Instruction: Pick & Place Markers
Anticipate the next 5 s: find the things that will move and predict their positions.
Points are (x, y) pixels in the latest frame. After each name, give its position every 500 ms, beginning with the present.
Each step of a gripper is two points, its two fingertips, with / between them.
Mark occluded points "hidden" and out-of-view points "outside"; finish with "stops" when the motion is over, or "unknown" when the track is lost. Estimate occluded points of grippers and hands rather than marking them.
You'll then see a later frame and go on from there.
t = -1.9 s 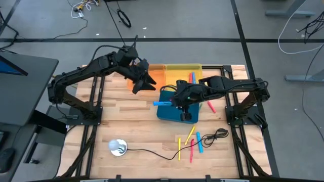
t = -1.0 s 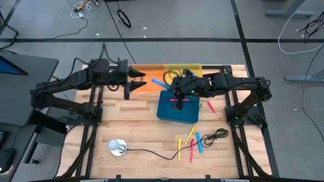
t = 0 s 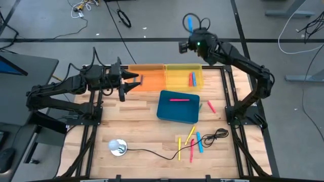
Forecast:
thick blue marker: (190, 25) (190, 31) (192, 42) (190, 55) hidden hidden hidden (183, 79) (181, 79) (178, 79) (176, 79)
robot's right gripper: (190, 37)/(192, 37) (191, 37)/(192, 37) (190, 52)/(191, 52) (190, 60)/(191, 60) (185, 65)/(187, 65) (186, 78)/(187, 78) (185, 81)/(186, 81) (183, 80)/(186, 80) (180, 81)/(186, 80) (182, 75)/(188, 75) (194, 80)/(200, 79)

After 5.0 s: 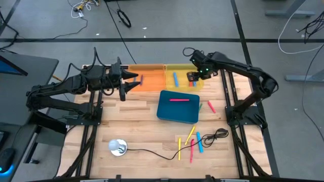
short pink marker: (211, 107) (211, 107) (211, 107) (211, 107) (211, 107) (211, 107) (211, 107) (211, 107) (211, 106) (213, 99) (212, 91)
robot's right gripper: (194, 80)/(200, 79) (204, 83)/(210, 81) (214, 91)/(220, 88) (215, 93)/(221, 90) (214, 100)/(220, 98) (212, 108)/(218, 106) (210, 111)/(215, 108) (212, 112)/(215, 110) (213, 112)/(213, 112) (213, 102)/(213, 102) (216, 96)/(216, 96)

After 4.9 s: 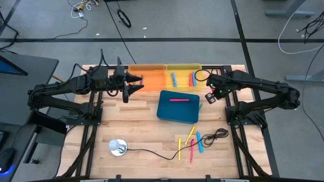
short pink marker: (214, 93) (201, 84) (182, 70) (172, 73) (161, 76) (152, 79) (153, 79) (153, 80) (153, 77) (150, 72) (143, 64)
robot's left gripper: (143, 79)/(144, 85) (143, 79)/(144, 85) (143, 79)/(144, 85) (144, 78)/(145, 85) (144, 76)/(145, 82) (147, 73)/(148, 80) (156, 78)/(156, 85) (156, 82)/(156, 82) (156, 78)/(156, 79) (153, 71)/(154, 72) (145, 65)/(146, 65)
robot's right gripper: (216, 96)/(216, 96) (202, 89)/(202, 89) (182, 77)/(182, 77) (175, 76)/(175, 76) (158, 79)/(158, 79) (153, 84)/(153, 84) (153, 86)/(153, 86) (154, 84)/(154, 84) (156, 87)/(156, 83) (163, 80)/(163, 75) (166, 76)/(166, 71)

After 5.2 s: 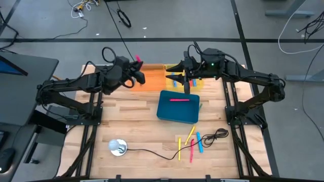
short pink marker: (139, 61) (135, 55) hidden (139, 55) (143, 62) (146, 69) (147, 76) (147, 79) stops
robot's left gripper: (142, 61)/(142, 62) (137, 56)/(138, 56) (137, 56)/(138, 56) (139, 56)/(140, 56) (143, 64)/(144, 64) (146, 70)/(146, 70) (148, 77)/(148, 77) (148, 82)/(148, 82) (145, 81)/(151, 81) (147, 70)/(153, 71) (144, 50)/(151, 50)

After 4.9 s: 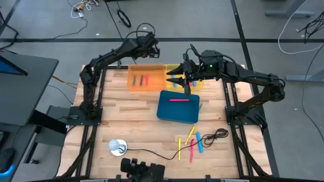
robot's left gripper: (144, 53)/(151, 53) (144, 49)/(152, 50) (167, 70)/(172, 76) (170, 76)/(172, 83) (163, 82)/(162, 91) (163, 85)/(162, 93) (163, 86)/(162, 94) (163, 86)/(162, 94) (163, 88)/(161, 96) (163, 91)/(160, 99) (163, 92)/(160, 99)
robot's right gripper: (167, 80)/(167, 74) (166, 79)/(167, 74) (174, 75)/(174, 69) (177, 76)/(177, 70) (177, 78)/(177, 73) (181, 83)/(181, 76) (201, 99)/(198, 89) (212, 99)/(208, 89) (213, 100)/(209, 91) (211, 108)/(206, 101) (205, 110)/(201, 103)

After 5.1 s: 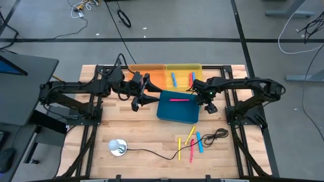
green marker: (199, 108) (199, 108) (199, 108) (199, 108) (199, 108) (199, 108) (199, 108) (199, 108) (201, 106) (200, 101) (183, 95)
robot's left gripper: (163, 92)/(160, 99) (163, 92)/(160, 99) (163, 92)/(160, 99) (163, 92)/(160, 99) (163, 91)/(160, 99) (163, 91)/(160, 99) (163, 91)/(160, 99) (163, 90)/(160, 98) (163, 88)/(161, 95) (163, 87)/(161, 94) (160, 81)/(158, 88)
robot's right gripper: (205, 110)/(202, 103) (206, 111)/(202, 104) (203, 112)/(200, 106) (202, 110)/(201, 108) (206, 110)/(206, 110) (207, 110)/(206, 108) (205, 110)/(205, 106) (205, 108)/(204, 108) (213, 110)/(213, 109) (206, 102)/(206, 102) (180, 96)/(180, 96)

